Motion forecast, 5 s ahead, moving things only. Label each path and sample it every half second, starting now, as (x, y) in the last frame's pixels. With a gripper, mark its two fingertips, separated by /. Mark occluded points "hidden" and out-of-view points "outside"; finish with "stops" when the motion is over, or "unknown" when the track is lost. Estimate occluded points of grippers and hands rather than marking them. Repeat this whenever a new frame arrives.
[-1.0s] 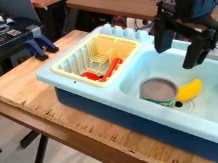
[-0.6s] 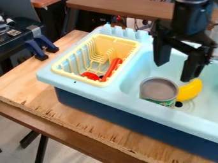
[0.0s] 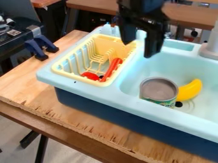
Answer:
red toy strawberry: (90, 79) (90, 79) (90, 79) (90, 79) (90, 79) (90, 79) (89, 79) (88, 78) (89, 75) (100, 47) (119, 52)
black robot gripper: (126, 44)/(147, 57) (107, 46)/(129, 58) (89, 48)/(110, 59) (74, 51)/(95, 61) (75, 59)/(95, 66) (80, 69)/(101, 77) (78, 76)/(99, 83) (72, 78)/(92, 85) (76, 76)/(93, 82) (85, 44)/(102, 53) (104, 51)/(121, 59)

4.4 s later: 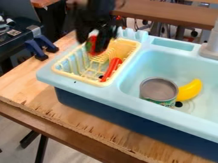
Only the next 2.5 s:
red toy strawberry: (96, 46) (115, 51) (134, 57) (153, 63) (159, 68) (160, 72)
black robot gripper: (82, 43)/(99, 52) (100, 49)/(117, 58) (119, 56)/(136, 64) (138, 62)/(154, 70) (144, 67)/(160, 74) (146, 72)/(163, 79)

